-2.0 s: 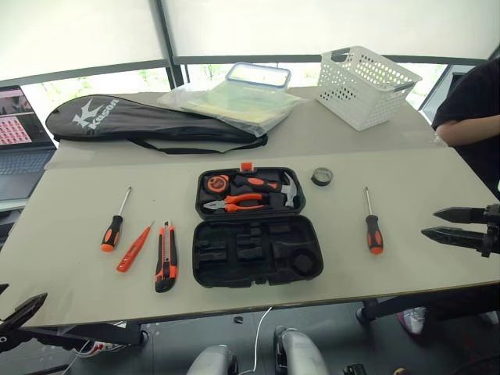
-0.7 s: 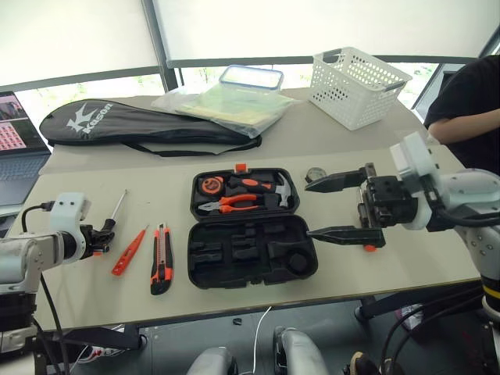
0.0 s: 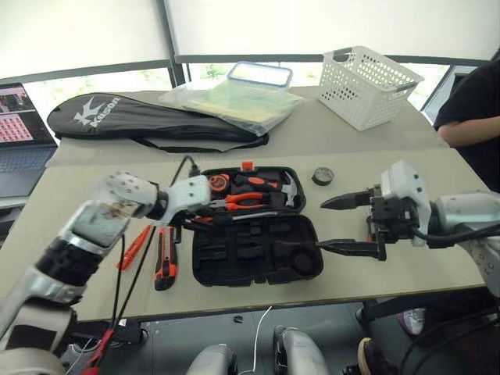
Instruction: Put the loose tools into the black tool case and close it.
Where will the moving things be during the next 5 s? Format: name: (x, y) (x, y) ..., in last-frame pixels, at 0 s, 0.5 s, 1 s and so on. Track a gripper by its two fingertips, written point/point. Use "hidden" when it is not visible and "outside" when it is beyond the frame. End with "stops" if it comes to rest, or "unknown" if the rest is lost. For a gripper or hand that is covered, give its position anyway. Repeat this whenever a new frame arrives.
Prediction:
black and orange screwdriver: (231, 219) (244, 227) (244, 221) (244, 223) (242, 223) (239, 223) (239, 223) (236, 224) (228, 226) stops
black and orange screwdriver: (373, 227) (380, 229) (381, 229) (382, 230) (381, 228) (377, 228) (376, 228) (375, 212) (335, 177) (269, 223) (267, 227)
orange voltage tester pen: (134, 248) (141, 247) (142, 246) (143, 246) (141, 245) (139, 246) (139, 246) (136, 248) (126, 254) stops
black tool case: (255, 226) (259, 224) (258, 220) (258, 220) (258, 220) (256, 220) (256, 220) (253, 221) (245, 222) stops
left gripper: (220, 219)/(216, 227) (234, 224)/(230, 233) (238, 220)/(236, 229) (244, 216)/(241, 223) (233, 192)/(231, 206) (235, 185)/(238, 215) (241, 195)/(244, 232) (230, 200)/(233, 239) (202, 224)/(206, 261) (199, 221)/(202, 260) (201, 219)/(204, 257)
right gripper: (320, 206)/(316, 245) (326, 208)/(318, 246) (323, 210)/(315, 249) (322, 212)/(314, 251) (367, 213)/(347, 240) (413, 234)/(380, 243) (399, 235)/(367, 238) (387, 220)/(373, 224) (346, 175)/(336, 187) (282, 214)/(281, 227) (272, 216)/(270, 227)

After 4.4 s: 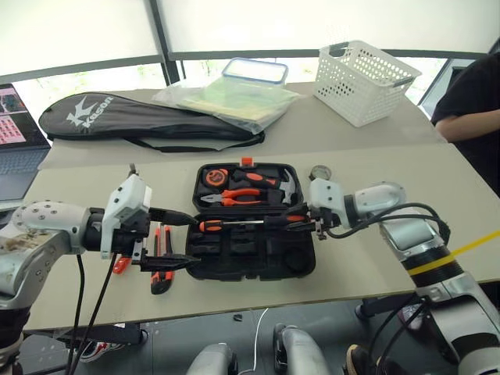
black and orange screwdriver: (270, 222) (267, 226) (265, 230) (263, 234) (263, 233) (264, 232) (262, 232) (260, 233) (265, 233) (269, 233) (271, 233)
orange voltage tester pen: (130, 251) (128, 251) (127, 252) (127, 252) (128, 251) (129, 248) (120, 245) (112, 242) (201, 239) (227, 240) (229, 238)
left gripper: (198, 222)/(202, 260) (200, 220)/(204, 258) (202, 218)/(206, 255) (189, 223)/(195, 258) (116, 254)/(138, 279) (61, 276)/(93, 290) (87, 256)/(107, 266) (112, 236)/(121, 243) (194, 237)/(197, 243) (220, 238)/(221, 245) (224, 234)/(223, 242)
right gripper: (284, 214)/(283, 227) (274, 216)/(272, 227) (263, 218)/(261, 226) (258, 224)/(257, 233) (267, 203)/(267, 231) (272, 195)/(274, 237) (277, 195)/(274, 237) (281, 195)/(275, 236) (284, 210)/(277, 252) stops

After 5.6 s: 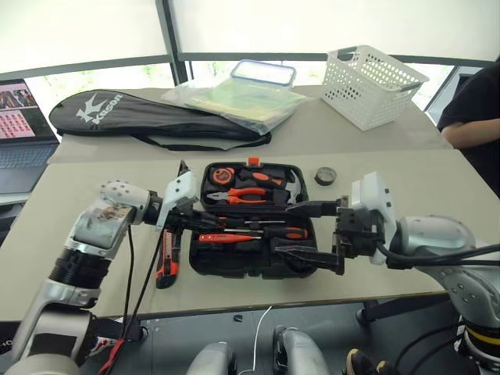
black and orange screwdriver: (237, 223) (235, 223) (233, 224) (233, 225) (234, 226) (235, 227) (234, 227) (235, 227) (234, 228) (231, 229) (228, 230)
black and orange screwdriver: (272, 232) (270, 233) (268, 234) (268, 234) (269, 234) (270, 235) (269, 235) (270, 235) (269, 235) (266, 236) (263, 236)
orange voltage tester pen: (227, 238) (226, 241) (223, 242) (223, 243) (224, 244) (225, 245) (225, 245) (226, 245) (225, 245) (223, 246) (219, 247)
orange and black utility knife: (168, 254) (166, 255) (164, 257) (165, 257) (165, 257) (165, 257) (164, 257) (166, 257) (164, 258) (162, 259) (155, 260)
black tape roll: (325, 176) (323, 176) (320, 177) (320, 177) (320, 177) (321, 177) (321, 178) (322, 178) (320, 178) (318, 178) (314, 178)
black tool case: (253, 220) (252, 220) (250, 221) (250, 222) (251, 223) (252, 223) (251, 224) (252, 224) (251, 224) (249, 225) (245, 226)
left gripper: (226, 222)/(223, 230) (227, 229)/(226, 235) (224, 230)/(223, 236) (222, 231)/(220, 236) (221, 232)/(220, 237) (223, 234)/(221, 239) (222, 239)/(220, 245) (220, 245)/(220, 252) (180, 249)/(191, 256) (131, 256)/(158, 264) (129, 250)/(152, 256)
right gripper: (284, 210)/(274, 249) (286, 207)/(276, 246) (287, 206)/(277, 242) (286, 208)/(275, 244) (285, 210)/(274, 245) (284, 211)/(273, 247) (283, 211)/(273, 247) (282, 213)/(272, 248) (276, 215)/(270, 254) (268, 218)/(267, 262) (263, 224)/(263, 271)

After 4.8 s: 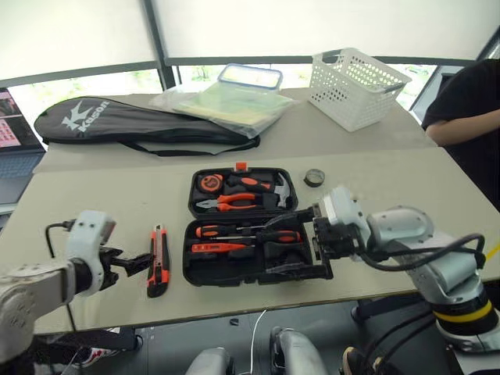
orange and black utility knife: (159, 262) (151, 258) (148, 256) (143, 255) (169, 257) (201, 260) (234, 263) stops
left gripper: (123, 251)/(154, 257) (136, 249)/(148, 254) (158, 251)/(164, 254) (151, 250)/(158, 253) (171, 251)/(175, 259) (199, 254)/(199, 266) (227, 256)/(223, 273) (227, 249)/(224, 263) (222, 252)/(219, 256) (215, 250)/(212, 254) (206, 248)/(203, 252)
right gripper: (264, 224)/(265, 271) (262, 224)/(259, 271) (261, 222)/(256, 268) (263, 220)/(258, 264) (268, 225)/(264, 268) (274, 231)/(270, 275) (279, 237)/(276, 281) stops

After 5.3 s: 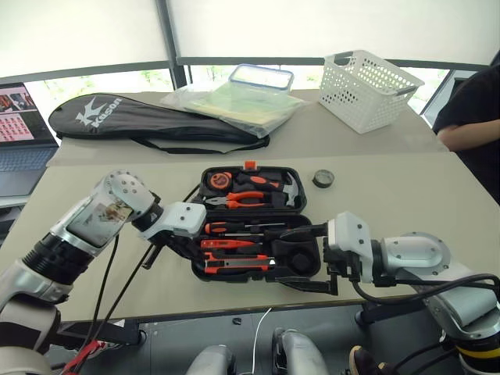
orange and black utility knife: (236, 264) (236, 264) (236, 264) (240, 264) (243, 264) (247, 263) (246, 264) (245, 264) (243, 265) (238, 265) (234, 267)
black tape roll: (323, 179) (322, 179) (323, 178) (324, 179) (325, 179) (327, 180) (326, 180) (324, 180) (322, 179) (315, 177) (310, 175)
left gripper: (205, 258)/(202, 262) (207, 258)/(204, 262) (192, 253)/(189, 257) (199, 259)/(196, 263) (208, 262)/(205, 266) (216, 265)/(213, 269) (233, 262)/(230, 266) (250, 260)/(246, 264) (250, 231)/(247, 241) (222, 197)/(222, 228) (219, 199)/(221, 236)
right gripper: (279, 237)/(275, 279) (279, 237)/(275, 280) (278, 235)/(273, 277) (278, 235)/(274, 278) (279, 236)/(274, 278) (279, 236)/(274, 278) (281, 238)/(276, 280) (283, 239)/(278, 282) (304, 218)/(294, 256) (340, 172)/(324, 197) (320, 169)/(308, 195)

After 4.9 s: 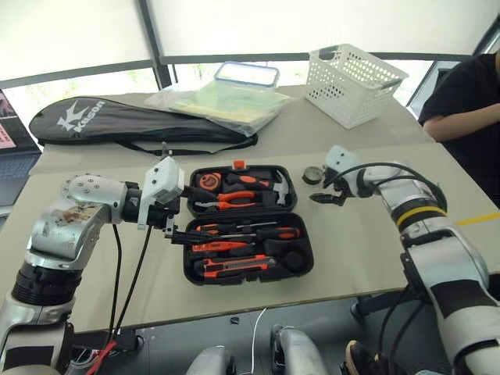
black and orange screwdriver: (229, 227) (225, 227) (223, 227) (223, 227) (231, 226) (234, 226) (234, 225) (234, 226) (232, 235) (233, 260) (236, 260)
black and orange screwdriver: (264, 234) (260, 234) (259, 234) (259, 234) (266, 233) (269, 233) (270, 233) (270, 233) (270, 242) (274, 265) (277, 265)
orange voltage tester pen: (220, 246) (216, 247) (215, 248) (215, 248) (223, 244) (225, 243) (226, 243) (225, 243) (225, 254) (227, 283) (230, 283)
orange and black utility knife: (235, 266) (231, 267) (230, 267) (230, 267) (238, 263) (240, 263) (241, 263) (240, 264) (240, 276) (245, 306) (247, 306)
black tape roll: (312, 175) (305, 173) (303, 173) (308, 172) (295, 225) (300, 256) (300, 259) (298, 259) (301, 269) (310, 293) (312, 294)
black tool case: (246, 224) (241, 225) (241, 225) (241, 225) (249, 223) (252, 223) (252, 223) (252, 223) (251, 232) (253, 256) (256, 255)
left gripper: (219, 200)/(220, 237) (220, 197)/(223, 235) (220, 195)/(221, 234) (220, 198)/(221, 237) (226, 230)/(220, 273) (226, 232)/(222, 277) (226, 229)/(221, 272) (180, 221)/(183, 228) (187, 229)/(188, 233) (180, 242)/(181, 246) (187, 210)/(191, 214)
right gripper: (322, 170)/(309, 197) (312, 166)/(305, 186) (305, 166)/(300, 180) (309, 168)/(305, 180) (295, 231)/(288, 244) (306, 259)/(304, 271) (295, 231)/(306, 273) (321, 219)/(319, 223) (312, 226)/(311, 231) (321, 238)/(320, 244) (308, 198)/(294, 208)

